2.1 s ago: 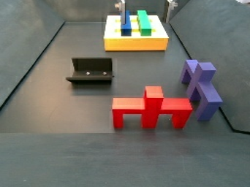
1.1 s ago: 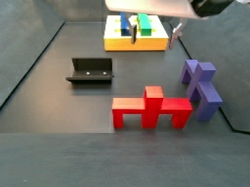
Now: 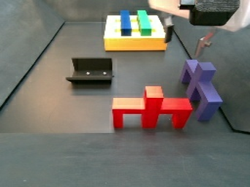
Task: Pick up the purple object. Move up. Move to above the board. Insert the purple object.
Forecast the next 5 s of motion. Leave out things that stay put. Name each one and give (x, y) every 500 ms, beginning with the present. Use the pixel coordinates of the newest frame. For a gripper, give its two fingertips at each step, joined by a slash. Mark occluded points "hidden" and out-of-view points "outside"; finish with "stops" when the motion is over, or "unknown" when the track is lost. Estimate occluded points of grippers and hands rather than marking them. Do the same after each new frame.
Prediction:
purple three-legged block: (201, 88) (201, 88) (201, 88) (201, 88) (201, 88) (201, 88) (199, 86) (197, 84) (196, 82) (199, 74) (211, 43)
gripper: (167, 41)/(196, 54) (182, 42)/(207, 58) (192, 49)/(210, 68) (195, 56)/(209, 75) (197, 63)/(212, 82) (195, 62)/(209, 81) (197, 64)/(203, 73) (194, 62)/(201, 71) (195, 61)/(202, 69) (194, 54)/(201, 62) (211, 10)/(222, 16)

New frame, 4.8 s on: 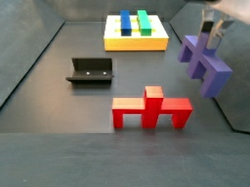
purple three-legged block: (204, 63) (223, 14) (202, 5) hidden hidden hidden hidden hidden (134, 1) (134, 3) (135, 4)
gripper: (201, 38)/(209, 46) outside outside outside outside outside outside outside outside outside outside

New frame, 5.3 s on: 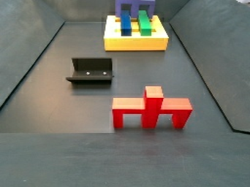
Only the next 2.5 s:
purple three-legged block: (135, 5) (135, 8) (135, 9) (135, 11) (135, 12) (134, 14)
gripper: outside outside outside outside outside (130, 5)/(139, 5)

